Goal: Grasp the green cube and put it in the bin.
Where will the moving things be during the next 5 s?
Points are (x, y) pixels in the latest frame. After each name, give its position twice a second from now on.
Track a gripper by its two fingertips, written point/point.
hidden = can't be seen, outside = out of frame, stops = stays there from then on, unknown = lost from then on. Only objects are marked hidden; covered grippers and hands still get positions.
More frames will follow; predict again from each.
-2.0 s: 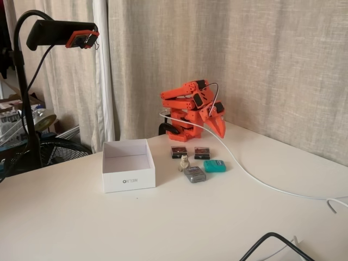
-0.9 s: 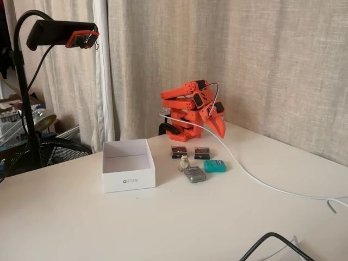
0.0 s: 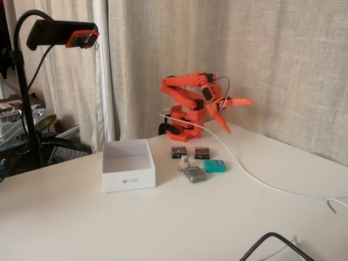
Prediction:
gripper: (228, 129)/(255, 117) (236, 112)/(271, 100) (210, 140)/(229, 151) (205, 146)/(221, 165) (204, 155)/(218, 177) (210, 157)/(228, 178) (210, 159)/(228, 179) (211, 161)/(227, 180) (210, 165)/(222, 181) (209, 169)/(217, 179) (209, 170)/(214, 177)

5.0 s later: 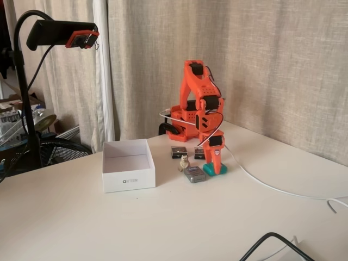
teal dental floss case: (215, 169) (215, 168) (215, 168) (214, 168) (214, 167) (213, 167) (219, 164) (224, 162) (224, 162) (224, 159) (224, 157)
gripper: (209, 170)/(214, 177) (208, 168)/(212, 175) (208, 169)/(212, 175) (207, 168)/(212, 174) (207, 167)/(211, 174) (207, 166)/(211, 173) (210, 165)/(214, 170) (210, 163)/(213, 167) (219, 164)/(224, 167) (223, 156)/(230, 159) (224, 149)/(233, 151)

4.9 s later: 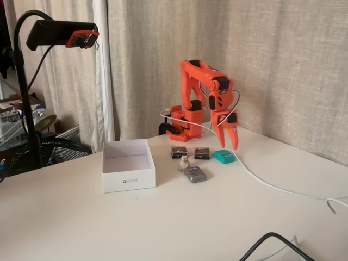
teal dental floss case: (224, 157) (224, 157) (225, 157) (225, 154) (225, 152) (222, 149) (218, 147) (207, 144) (196, 142) (163, 139) (137, 149)
gripper: (225, 148)/(234, 150) (218, 150)/(230, 155) (217, 152)/(231, 160) (218, 154)/(232, 162) (217, 156)/(225, 160) (216, 156)/(222, 160) (215, 153)/(218, 155) (219, 148)/(222, 149) (197, 151)/(197, 152) (149, 146)/(147, 146) (138, 146)/(135, 146)

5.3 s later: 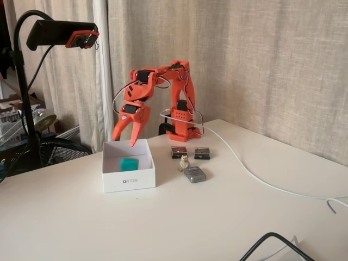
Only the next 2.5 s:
gripper: (132, 146)/(116, 145) (160, 140)/(145, 141) (226, 120)/(249, 111) (225, 116)/(253, 102) (222, 128)/(247, 114) (223, 138)/(226, 136)

